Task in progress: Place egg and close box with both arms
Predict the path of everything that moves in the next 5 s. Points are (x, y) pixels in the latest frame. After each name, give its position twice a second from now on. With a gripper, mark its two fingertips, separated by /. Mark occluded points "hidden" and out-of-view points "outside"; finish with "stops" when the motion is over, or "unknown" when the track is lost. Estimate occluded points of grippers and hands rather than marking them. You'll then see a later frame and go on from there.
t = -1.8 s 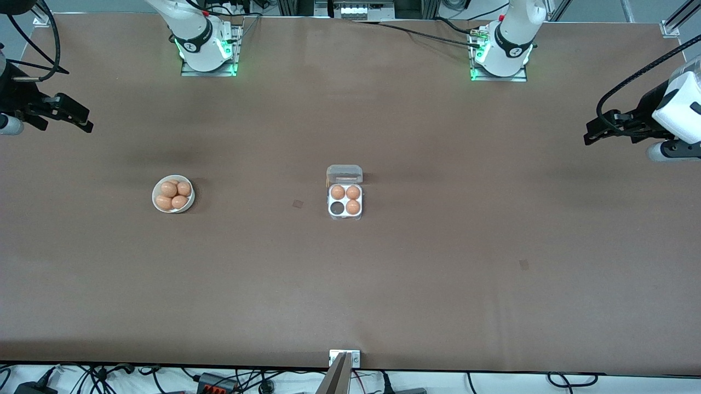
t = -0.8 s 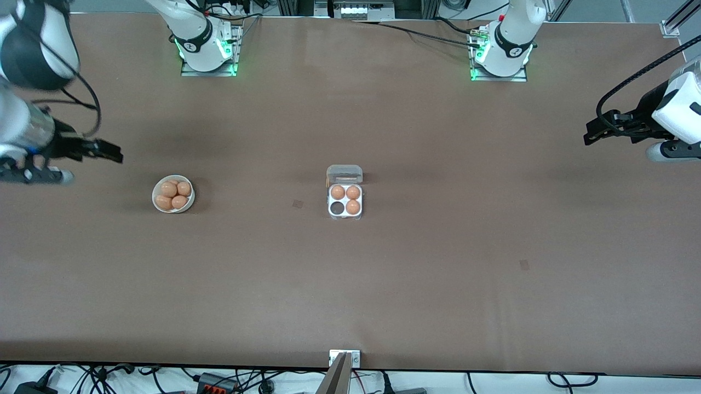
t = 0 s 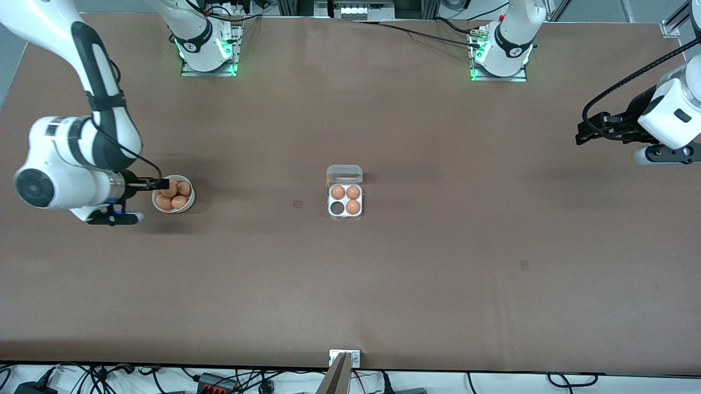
brown egg: (169, 189) (169, 189) (169, 189) (169, 189) (163, 191) (195, 198) (271, 208) (307, 208) (332, 207) stops
robot's left gripper: (578, 141)/(621, 140) (581, 138)/(610, 139) (591, 139)/(595, 140) (592, 137)/(593, 137) (591, 136)/(592, 136) (591, 136)/(591, 136) (589, 135)/(590, 135) (586, 133)/(587, 133) stops
robot's right gripper: (135, 183)/(165, 183) (150, 189)/(179, 189) (153, 188)/(180, 188) (160, 188)/(178, 188) (158, 191)/(172, 192) (175, 197)/(191, 195) (261, 207)/(277, 203) (319, 200)/(334, 198) (330, 204)/(344, 203) (329, 204)/(344, 203) (319, 204)/(349, 202)

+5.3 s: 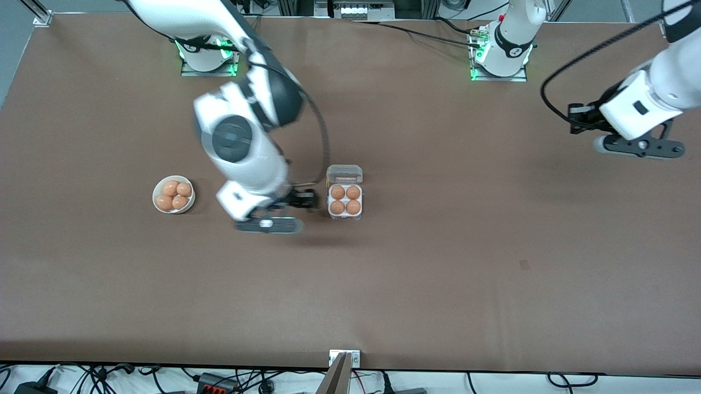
clear plastic egg box lid: (344, 174) (344, 174) (344, 174) (344, 174) (344, 174) (344, 174) hidden hidden hidden hidden (345, 199)
robot's left gripper: (573, 130)/(573, 130) (531, 120)/(531, 120) (480, 110)/(480, 110) (432, 113)/(433, 114) (394, 127)/(394, 127) (377, 135)/(377, 135) (356, 143)/(356, 143) (351, 159)/(351, 159) (348, 166)/(349, 166) (346, 178)/(346, 178) (345, 187)/(345, 187)
robot's right gripper: (274, 208)/(309, 209) (162, 216)/(200, 223) (57, 215)/(96, 225) (10, 178)/(54, 185) (38, 157)/(80, 162) (35, 156)/(79, 156) stops

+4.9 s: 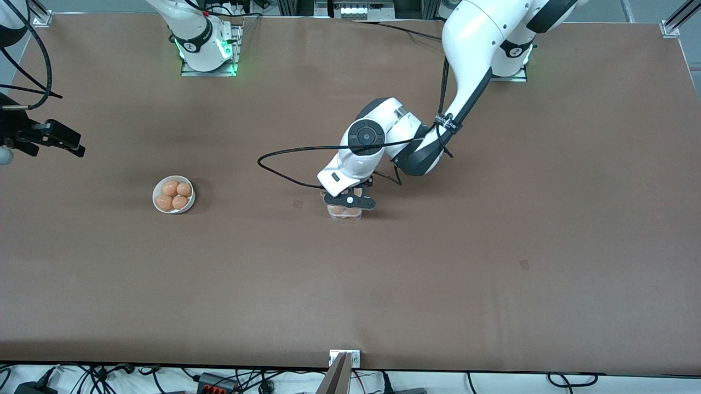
robot's left gripper: (344, 186)/(345, 186) (362, 187)/(362, 187) (427, 186)/(427, 186) (497, 187)/(499, 188) (559, 159)/(560, 160) (564, 147)/(565, 147) (560, 138)/(571, 140) (558, 137)/(597, 142) (575, 147)/(615, 143) (571, 147)/(613, 143) (568, 141)/(610, 137)
robot's right gripper: (38, 152)/(81, 153) (34, 150)/(77, 151) (34, 143)/(77, 144) (38, 139)/(80, 142) (38, 138)/(80, 140) stops

